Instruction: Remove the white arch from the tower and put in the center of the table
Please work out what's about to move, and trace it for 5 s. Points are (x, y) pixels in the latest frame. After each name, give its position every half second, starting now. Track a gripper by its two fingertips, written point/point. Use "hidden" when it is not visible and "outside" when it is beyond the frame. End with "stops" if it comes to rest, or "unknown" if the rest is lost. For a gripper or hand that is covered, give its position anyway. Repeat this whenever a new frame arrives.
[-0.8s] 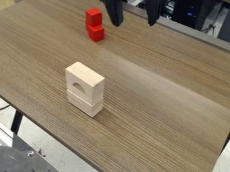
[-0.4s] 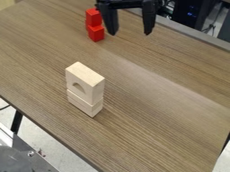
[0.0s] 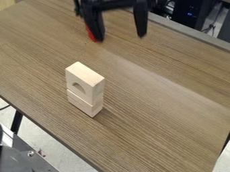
white wooden arch block: (85, 80) (85, 80) (85, 80) (85, 80) (85, 80) (86, 80) (89, 80) (106, 60) (139, 35) (132, 38) (125, 40)
black robot gripper: (101, 41)/(141, 37) (98, 74)/(136, 70) (89, 79)/(124, 68) (80, 80)/(112, 66) (80, 84)/(111, 71) (81, 92)/(109, 77) (86, 94)/(108, 82) (101, 76)/(122, 65) (128, 48)/(155, 43) (120, 47)/(144, 46) (112, 46)/(132, 49)

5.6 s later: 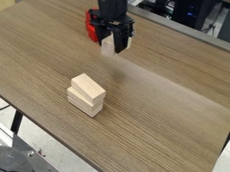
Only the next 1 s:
white wooden arch block: (116, 43) (115, 52) (114, 58)
black robot gripper: (103, 45)/(118, 53) (102, 54)/(117, 61) (101, 59)/(115, 66)

